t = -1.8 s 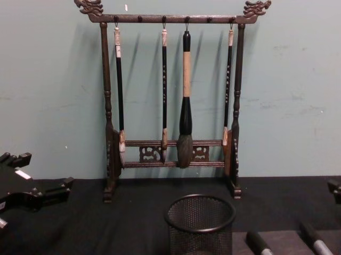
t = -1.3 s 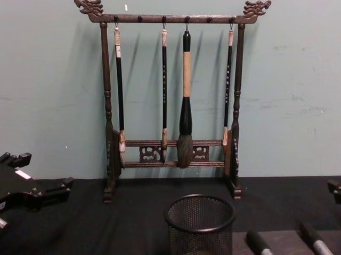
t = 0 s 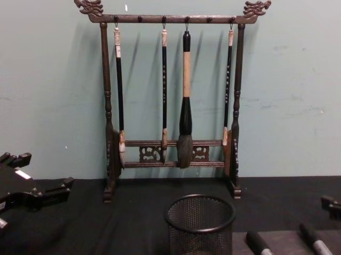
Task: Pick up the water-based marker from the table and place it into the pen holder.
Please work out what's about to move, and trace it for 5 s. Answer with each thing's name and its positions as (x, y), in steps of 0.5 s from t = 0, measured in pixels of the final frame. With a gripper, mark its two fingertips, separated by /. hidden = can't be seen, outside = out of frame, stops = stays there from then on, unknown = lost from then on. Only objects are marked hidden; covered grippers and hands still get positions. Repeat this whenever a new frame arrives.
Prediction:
marker with black cap and silver barrel: (322, 249) (322, 249) (322, 249) (322, 249) (322, 249) (322, 249) (322, 249) (322, 249) (323, 250) (324, 247) (324, 237)
robot's right gripper: (326, 201)/outside (314, 223)/outside (309, 240)/outside (307, 248)/outside outside outside/(340, 239) outside/(340, 240) outside/(336, 242) (317, 252)/(329, 246) (320, 251)/(328, 247) (319, 240)/(326, 236)

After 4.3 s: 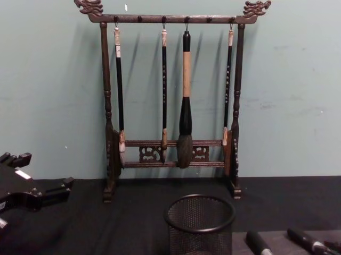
marker with black cap and silver barrel: (323, 251) (324, 241) (324, 231) (323, 212) (318, 193) (295, 175) (271, 163) (243, 159) (214, 157) (191, 160) (180, 166)
robot's right gripper: (321, 251)/(328, 247) (320, 246)/(327, 242) (318, 228)/(325, 224) (317, 207)/(324, 203) (313, 186)/(319, 183) (293, 168)/(300, 165) (262, 158)/(268, 155) (234, 150)/(240, 146) (206, 151)/(213, 147) (181, 155)/(189, 151) (171, 158)/(178, 154)

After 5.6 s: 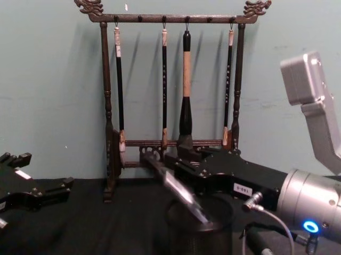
marker with black cap and silver barrel: (177, 189) (197, 234) (196, 233) stops
robot's right gripper: (170, 158)/(180, 152) (160, 163)/(187, 147) (157, 166)/(191, 145) (162, 164)/(196, 144) (187, 156)/(222, 139) (221, 150)/(257, 135) (246, 159)/(284, 144) (249, 178)/(286, 166) (246, 200)/(283, 186) (245, 222)/(282, 205) (243, 239)/(280, 222)

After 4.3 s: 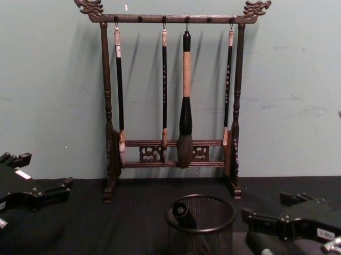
marker with black cap and silver barrel: (267, 253) (267, 253) (267, 253) (267, 253) (267, 253) (267, 253) (267, 254) (267, 254) (268, 254) (272, 250) (276, 237)
robot's right gripper: (246, 213)/(283, 197) (244, 235)/(281, 218) (243, 245)/(279, 227) (243, 249)/(279, 231) (242, 254)/(278, 235) outside/(277, 237) (247, 253)/(271, 239) (255, 248)/(265, 243) (256, 248)/(265, 243) (256, 241)/(264, 236) (254, 223)/(263, 218)

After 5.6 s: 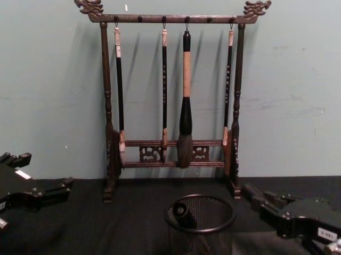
marker with black cap and silver barrel: (280, 221) (282, 208) (276, 197) (263, 185) (245, 172) (228, 164) (217, 161) (207, 162) (199, 163) (198, 161) (196, 212)
robot's right gripper: (256, 203)/(266, 199) (259, 189)/(269, 186) (259, 177)/(268, 174) (246, 167)/(255, 164) (222, 154)/(231, 150) (205, 145)/(214, 141) (194, 140)/(202, 136) (182, 141)/(190, 137) (176, 143)/(185, 139) (174, 140)/(183, 136) (172, 141)/(185, 136)

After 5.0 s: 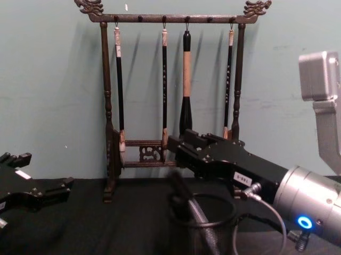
robot's right gripper: (172, 141)/(185, 136) (163, 144)/(193, 133) (161, 146)/(196, 132) (172, 145)/(207, 132) (200, 145)/(237, 134) (235, 156)/(271, 146) (247, 184)/(284, 172) (250, 198)/(287, 185) stops

